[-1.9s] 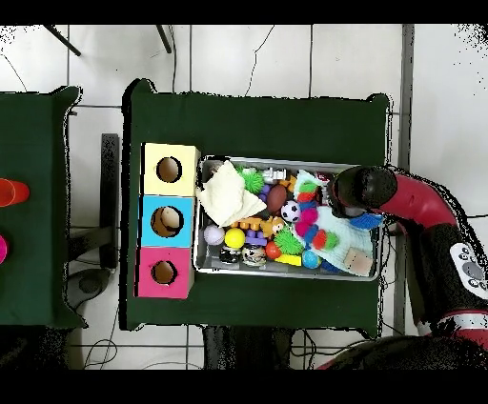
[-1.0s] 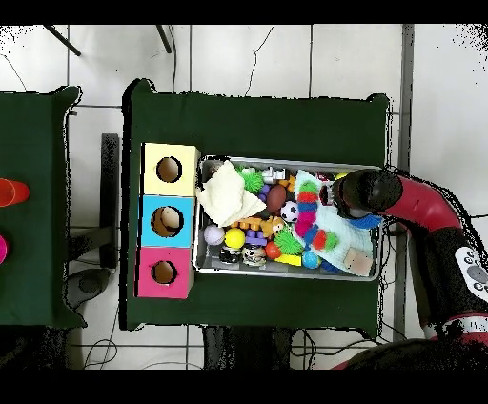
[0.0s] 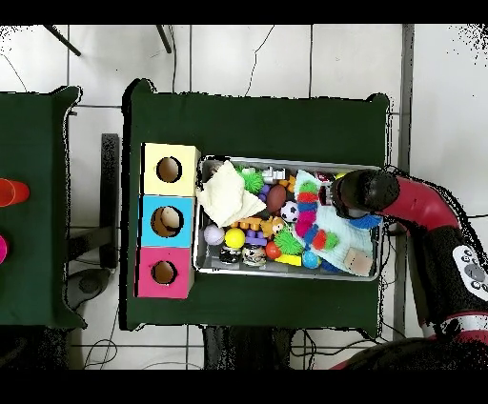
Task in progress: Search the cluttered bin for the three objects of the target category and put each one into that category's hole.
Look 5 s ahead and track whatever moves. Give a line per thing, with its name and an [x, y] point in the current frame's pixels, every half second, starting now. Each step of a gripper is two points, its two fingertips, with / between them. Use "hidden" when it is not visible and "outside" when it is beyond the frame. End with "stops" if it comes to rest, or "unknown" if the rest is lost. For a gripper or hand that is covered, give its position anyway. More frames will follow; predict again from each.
light blue cloth: [334, 226] [334, 226] [334, 226] [334, 226] [335, 226] [336, 225] [337, 225] [337, 225] [339, 223] [332, 215] [314, 201]
wooden cube: [358, 261] [358, 261] [358, 261] [358, 261] [358, 261] [358, 261] [358, 261] [358, 261] [357, 261] [354, 256] [348, 263]
gripper: [328, 195]/[330, 195] [319, 194]/[332, 192] [319, 194]/[332, 192] [319, 193]/[332, 192] [325, 191]/[325, 191] [326, 192]/[326, 192] [329, 190]/[329, 190] [328, 191]/[328, 191] [333, 192]/[333, 192] [339, 198]/[339, 198] [332, 188]/[332, 188]

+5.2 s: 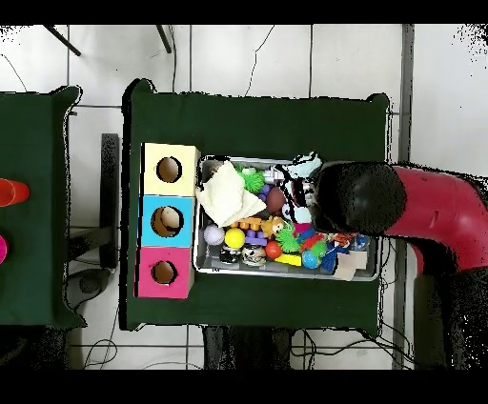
light blue cloth: [305, 194] [279, 195] [259, 200] stops
gripper: [320, 183]/[320, 183] [290, 189]/[290, 189] [254, 208]/[266, 203] [247, 213]/[264, 206] [254, 217]/[272, 212] [274, 220]/[291, 216] [296, 223]/[312, 221] [304, 223]/[320, 222] [290, 217]/[305, 215] [282, 217]/[296, 215] [297, 216]/[310, 215]

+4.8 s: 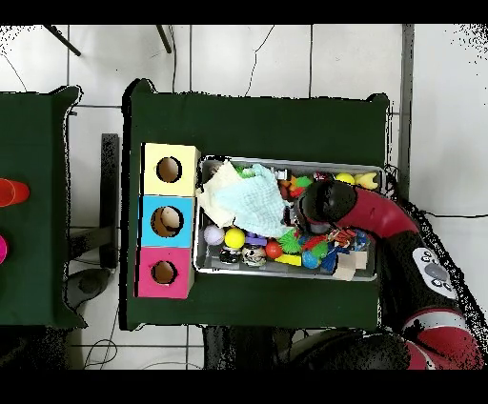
multicolored fuzzy caterpillar toy: [307, 219] [309, 218] [310, 217] [310, 216] [310, 216] [310, 216] [310, 216] [309, 216] [310, 215] [313, 212] [314, 211]
gripper: [290, 221]/[304, 220] [298, 216]/[311, 215] [300, 213]/[314, 213] [317, 211]/[332, 211] [337, 207]/[354, 207] [332, 205]/[349, 205] [319, 201]/[334, 200] [310, 201]/[324, 201] [313, 197]/[327, 197] [321, 190]/[334, 191] [327, 189]/[341, 189]

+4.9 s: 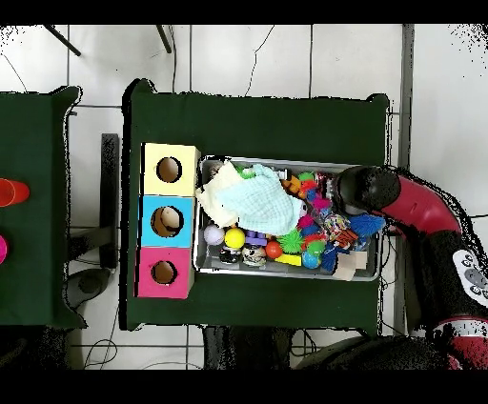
gripper: [325, 189]/[338, 189] [332, 188]/[346, 189] [339, 199]/[353, 199] [341, 209]/[356, 208] [337, 210]/[351, 209] [334, 211]/[347, 210] [332, 212]/[345, 211] [331, 212]/[345, 211] [331, 212]/[344, 211] [332, 212]/[343, 211] [336, 210]/[339, 210]

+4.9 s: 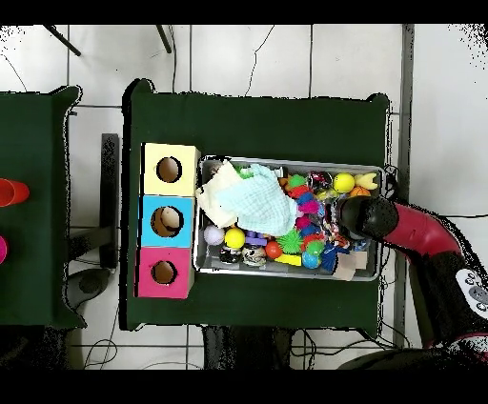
gripper: [336, 210]/[339, 210] [336, 211]/[339, 210] [339, 209]/[342, 209] [345, 203]/[345, 203] [346, 199]/[346, 199] [345, 199]/[345, 199] [332, 199]/[346, 198] [326, 200]/[340, 198] [320, 197]/[334, 196] [313, 187]/[327, 186] [315, 186]/[328, 184]

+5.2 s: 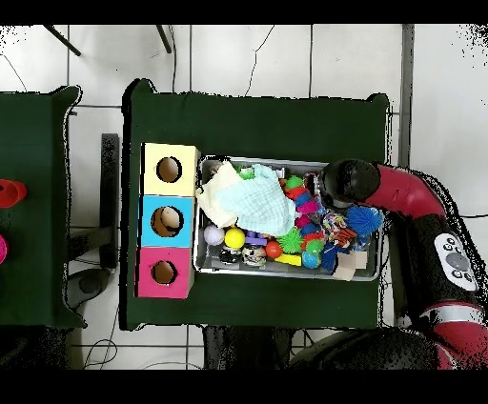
crushed dark red can: [316, 181] [316, 181] [316, 181] [316, 181] [316, 181] [315, 181] [312, 180] [305, 179] stops
gripper: [315, 185]/[329, 183] [323, 189]/[337, 187] [337, 186]/[351, 185] [338, 187]/[352, 189] [330, 197]/[344, 201] [328, 203]/[342, 208] [324, 197]/[337, 201] [318, 192]/[331, 195] [326, 184]/[338, 188] stops

